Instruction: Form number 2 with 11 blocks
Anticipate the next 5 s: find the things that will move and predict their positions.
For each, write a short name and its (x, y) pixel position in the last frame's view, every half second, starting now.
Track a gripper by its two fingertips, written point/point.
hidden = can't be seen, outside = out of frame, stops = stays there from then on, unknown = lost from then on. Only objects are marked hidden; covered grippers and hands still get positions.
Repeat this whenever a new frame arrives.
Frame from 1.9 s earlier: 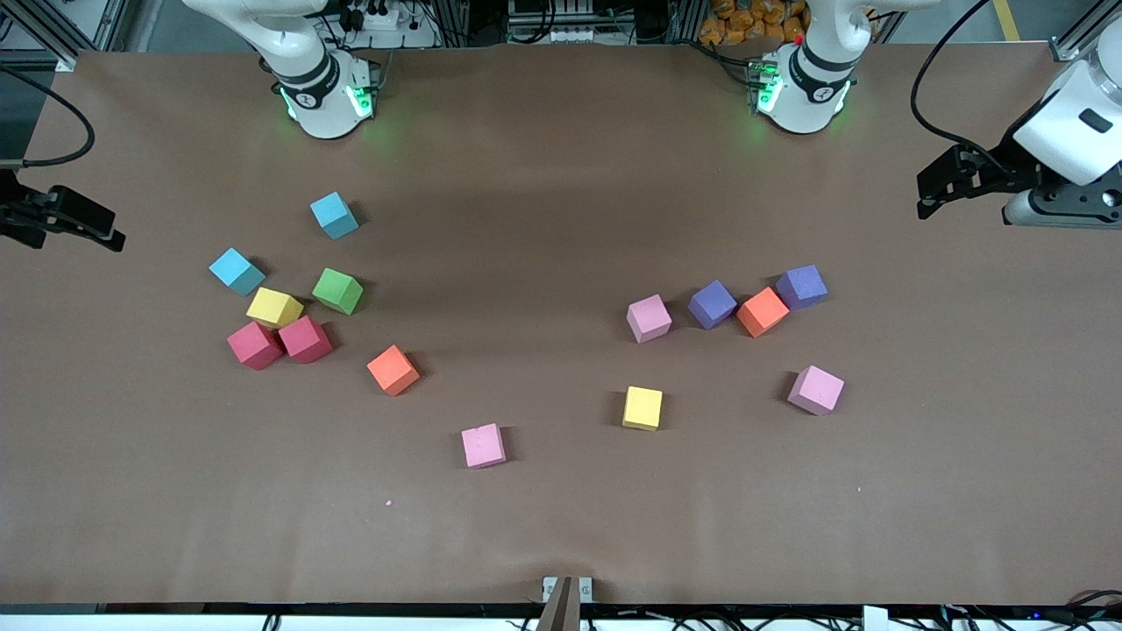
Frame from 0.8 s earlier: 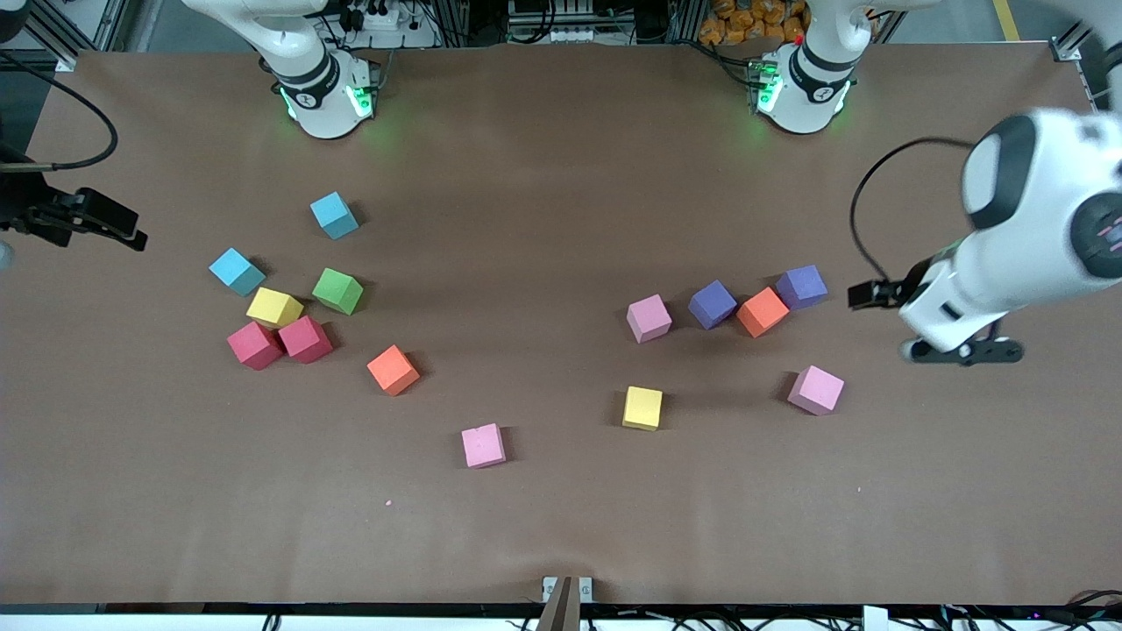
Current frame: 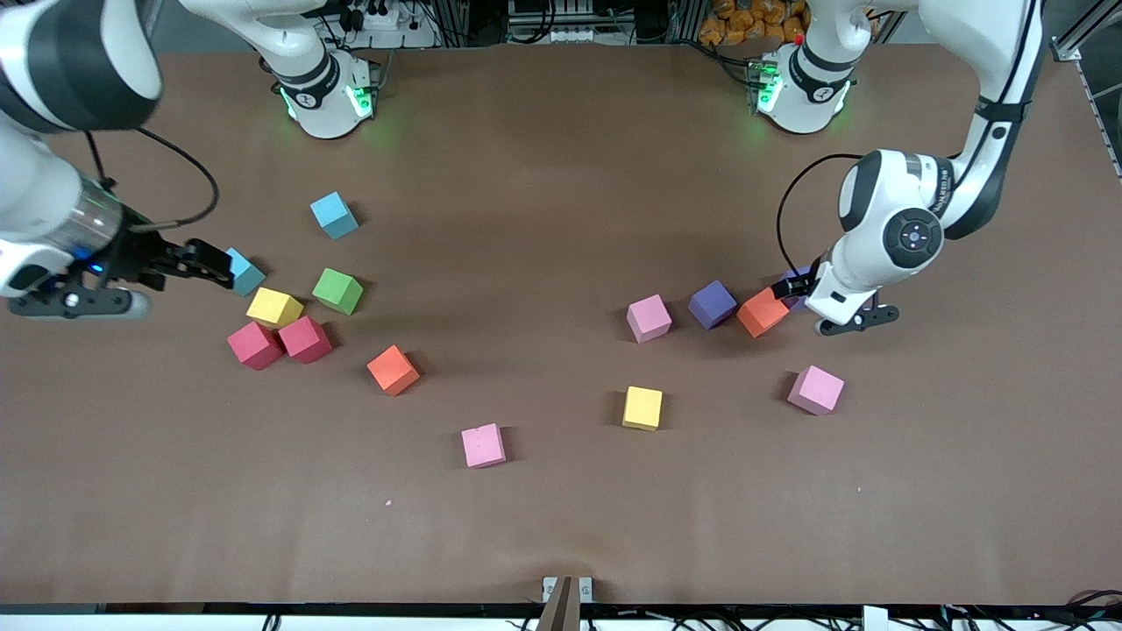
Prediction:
purple cube: (801, 286) (801, 286) (801, 287) (792, 295) hidden hidden hidden (533, 225) stops
orange cube: (393, 370) (393, 370) (393, 370) (393, 371) (393, 372) (393, 373) (391, 376) (377, 373) (340, 355) (351, 329) (419, 295)
robot's left gripper: (783, 295)/(829, 284) (785, 290)/(830, 279) (781, 291)/(824, 280) (788, 300)/(814, 293) (715, 283)/(744, 276) (593, 252)/(622, 246) (530, 242)/(556, 238) (517, 218)/(543, 217) (511, 226)/(551, 224) (555, 292)/(602, 277) (637, 338)/(675, 310)
robot's right gripper: (167, 285)/(230, 283) (251, 305)/(308, 302) (330, 344)/(383, 338) (353, 371)/(403, 362) (360, 380)/(406, 362) (361, 383)/(403, 358) (370, 390)/(405, 366) (366, 387)/(390, 369) (320, 363)/(344, 341) (336, 338)/(357, 314) (412, 307)/(427, 279)

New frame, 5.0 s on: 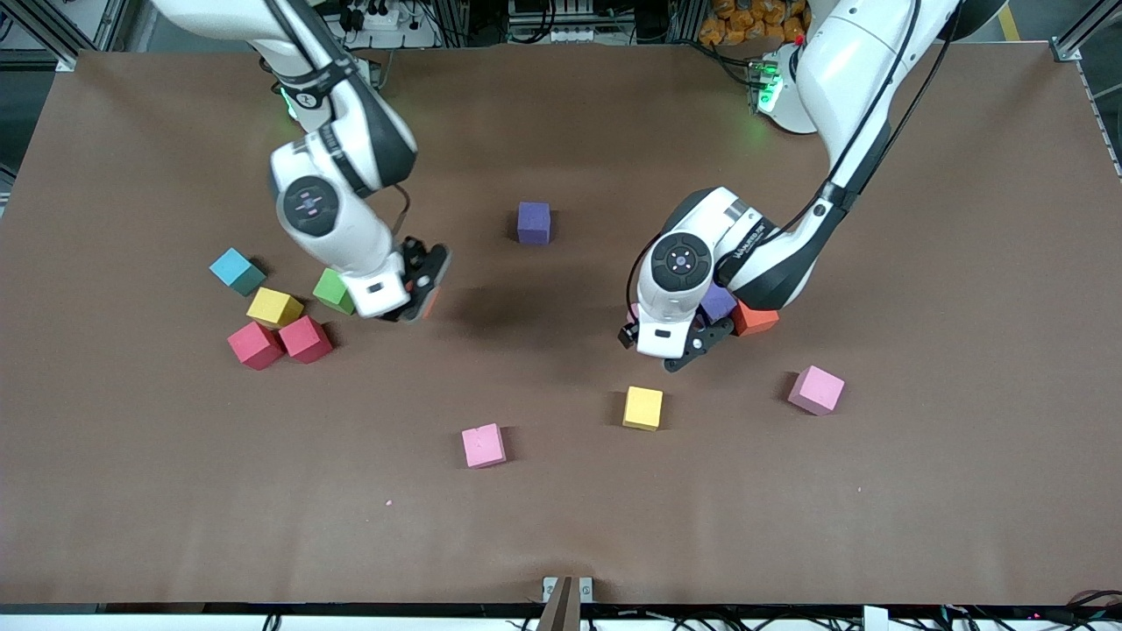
orange cube: (417, 296) (475, 255) (497, 230) stops
pink cube: (649, 317) (649, 317) (649, 317) hidden hidden (657, 326) (658, 322) (662, 319) (658, 309) (643, 293) (631, 282)
robot's left gripper: (636, 338)/(675, 310) (650, 348)/(685, 318) (647, 349)/(680, 318) (633, 335)/(666, 307) (629, 325)/(658, 307) (637, 327)/(660, 311) (652, 332)/(666, 307) (653, 327)/(658, 298) (653, 322)/(655, 293) (633, 305)/(633, 276) (626, 293)/(625, 264)
robot's right gripper: (410, 308)/(425, 280) (468, 272)/(475, 244) (494, 241)/(495, 215) (486, 241)/(488, 215) (488, 240)/(490, 215) (495, 238)/(496, 212) (498, 240)/(500, 215) (499, 241)/(500, 215) (500, 240)/(501, 215) (502, 239)/(502, 214) (500, 245)/(501, 206)

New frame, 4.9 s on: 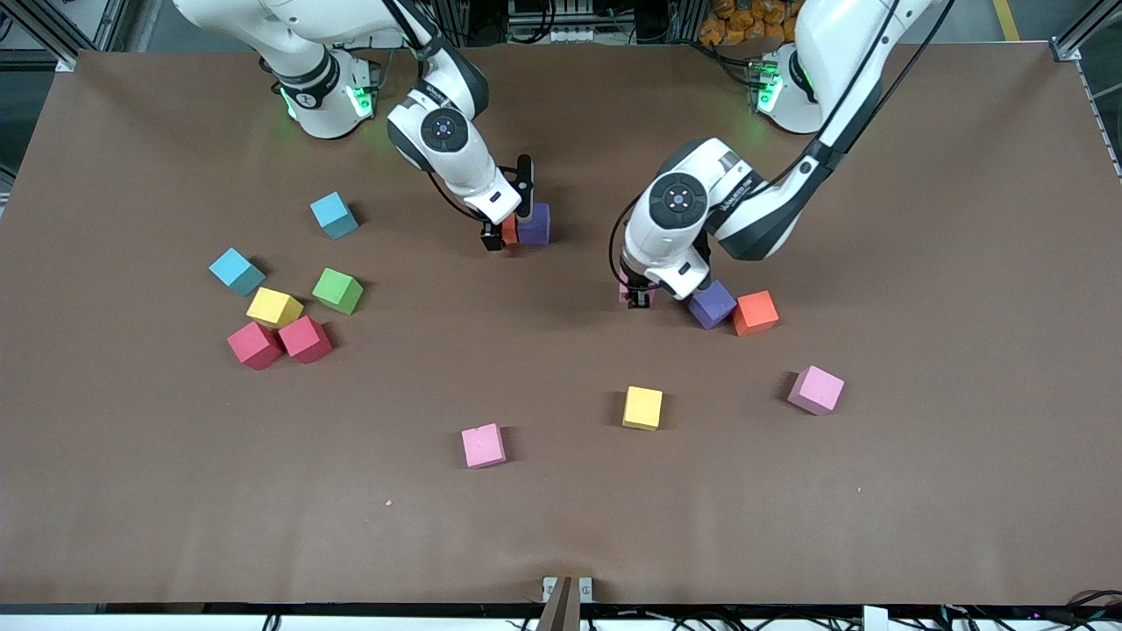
pink cube: (636, 287) (613, 265) (589, 242) (576, 231) (566, 224) stops
red cube: (305, 338) (305, 338) (305, 338) (305, 338) (305, 338) (305, 338) (305, 338) (306, 340) (312, 338) (345, 325) (435, 297)
robot's left gripper: (630, 298)/(628, 269) (610, 278)/(610, 250) (584, 253)/(583, 227) (568, 240)/(568, 214) (560, 235)/(560, 210) (555, 238)/(555, 213) (554, 240)/(554, 211) (568, 243)/(573, 202) (625, 288)/(636, 244) (685, 307)/(705, 266) (699, 314)/(725, 278)
robot's right gripper: (500, 244)/(501, 207) (493, 239)/(494, 200) (465, 233)/(469, 192) (352, 284)/(377, 241) (267, 324)/(305, 286) (261, 345)/(299, 313) (276, 353)/(312, 322) (284, 356)/(319, 325) (291, 355)/(314, 335) (322, 336)/(348, 317) (425, 298)/(455, 288)

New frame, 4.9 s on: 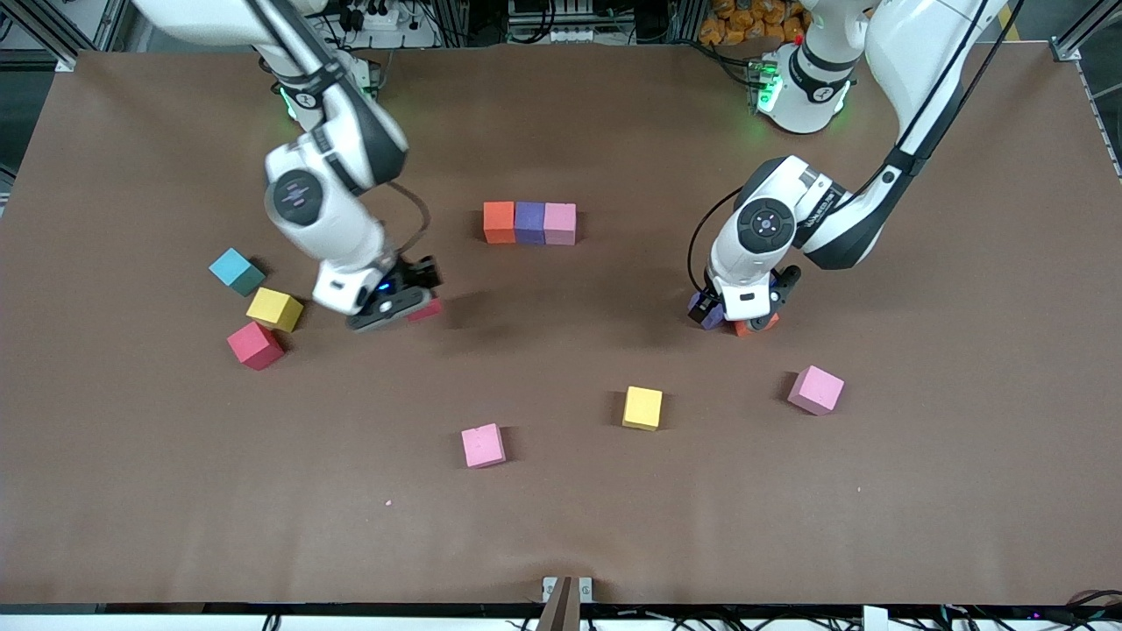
red cube: (421, 301) (482, 284) (542, 266) (558, 264) stops
purple cube: (712, 303) (711, 306) (710, 308) (709, 311) (701, 318) (676, 323) (668, 327) (673, 336) (678, 345) hidden hidden
robot's left gripper: (699, 311)/(725, 275) (692, 318)/(719, 285) (702, 326)/(730, 295) (701, 327)/(729, 296) (700, 333)/(717, 314) (669, 340)/(690, 325) (653, 339)/(679, 330) (658, 346)/(685, 339) (662, 355)/(689, 348) (641, 352)/(668, 346) (640, 354)/(667, 347)
robot's right gripper: (401, 308)/(430, 296) (487, 262)/(517, 256) (532, 260)/(561, 257) (546, 270)/(574, 268) (547, 265)/(575, 264) (544, 260)/(571, 258) (544, 258)/(572, 256) (544, 258)/(572, 256) (544, 258)/(572, 257) (542, 258)/(573, 257) (537, 257)/(581, 254)

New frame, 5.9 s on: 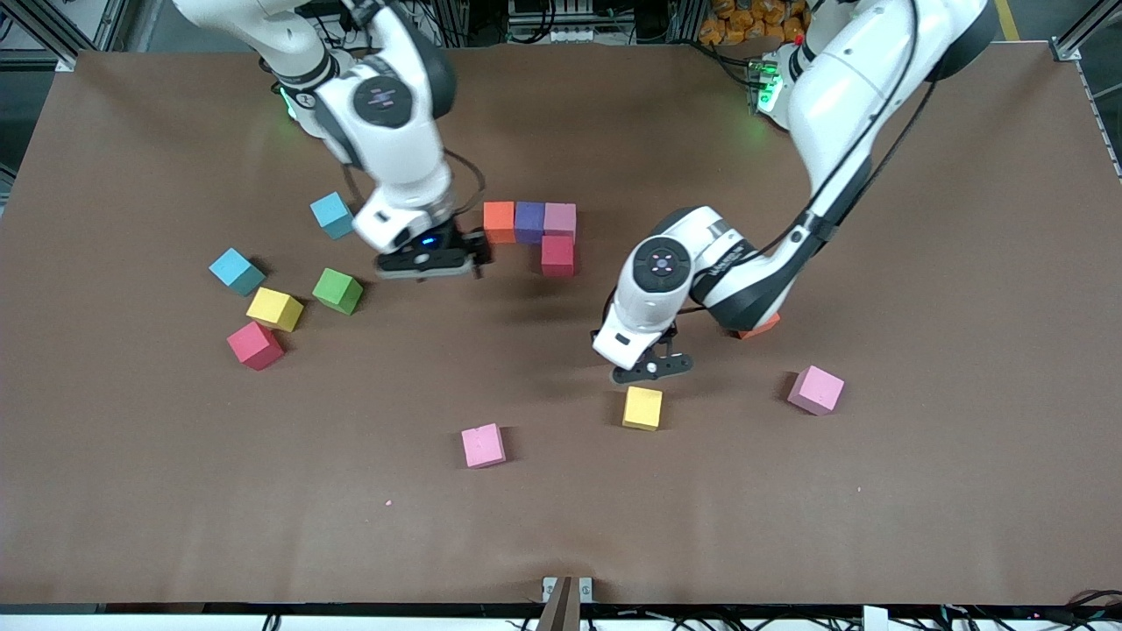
green cube: (337, 291) hidden (337, 291) (337, 291) (337, 291) (337, 291) (337, 291) (337, 293) (335, 296) (333, 301) (382, 297)
robot's left gripper: (612, 353)/(640, 347) (564, 327)/(592, 325) (549, 312)/(576, 311) (547, 307)/(573, 307) (543, 299)/(568, 300) (541, 298)/(567, 298) (541, 296)/(567, 296) (535, 299)/(579, 298) (601, 341)/(650, 326) (712, 343)/(756, 322) (740, 328)/(780, 307)
robot's right gripper: (421, 279)/(474, 276) (312, 320)/(367, 311) (279, 338)/(332, 323) (276, 353)/(325, 330) (292, 343)/(333, 313) (326, 321)/(357, 285) (325, 308)/(349, 270) (327, 311)/(349, 271) (316, 316)/(336, 277) (323, 311)/(335, 288) (355, 317)/(366, 294)

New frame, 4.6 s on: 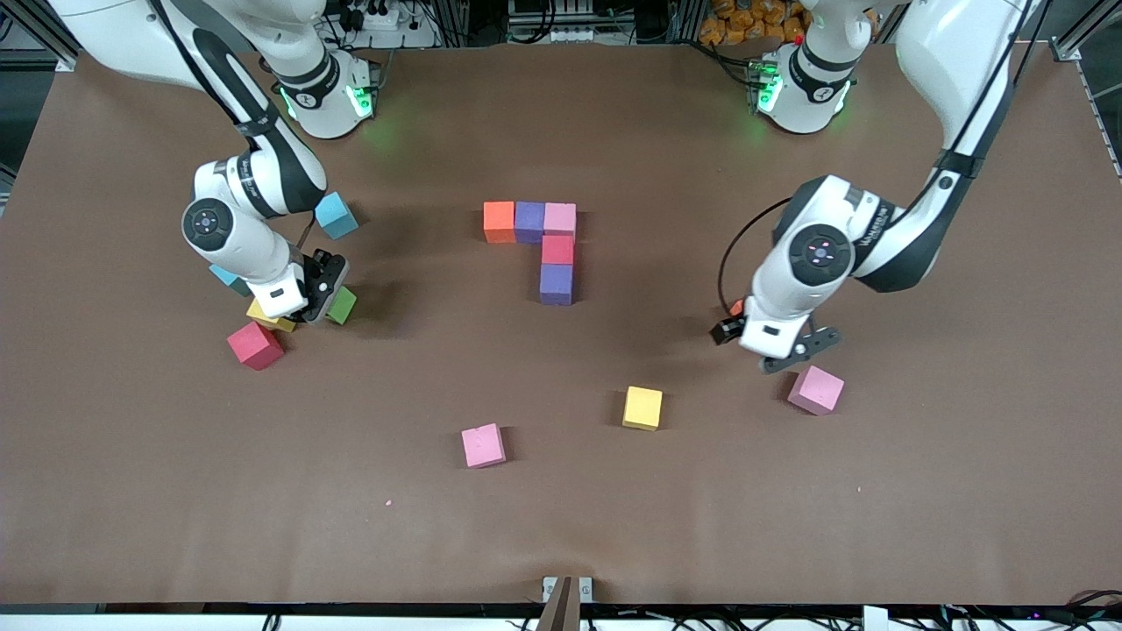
green cube: (333, 301) (392, 296) (451, 291) (510, 286) (515, 286) (519, 286) stops
orange cube: (754, 314) (753, 315) (753, 316) (752, 317) (760, 325) (768, 333) stops
robot's left gripper: (726, 339)/(769, 317) (735, 324)/(775, 304) (731, 315)/(771, 298) (738, 318)/(778, 301) (743, 325)/(774, 311) (760, 338)/(786, 325) stops
robot's right gripper: (323, 312)/(335, 289) (369, 315)/(378, 291) (459, 285)/(465, 262) (503, 292)/(510, 269) (508, 295)/(513, 272) (511, 293)/(516, 269) (517, 295)/(522, 271) (520, 297)/(525, 274) (523, 299)/(528, 276) (519, 306)/(527, 268) (515, 307)/(525, 264)

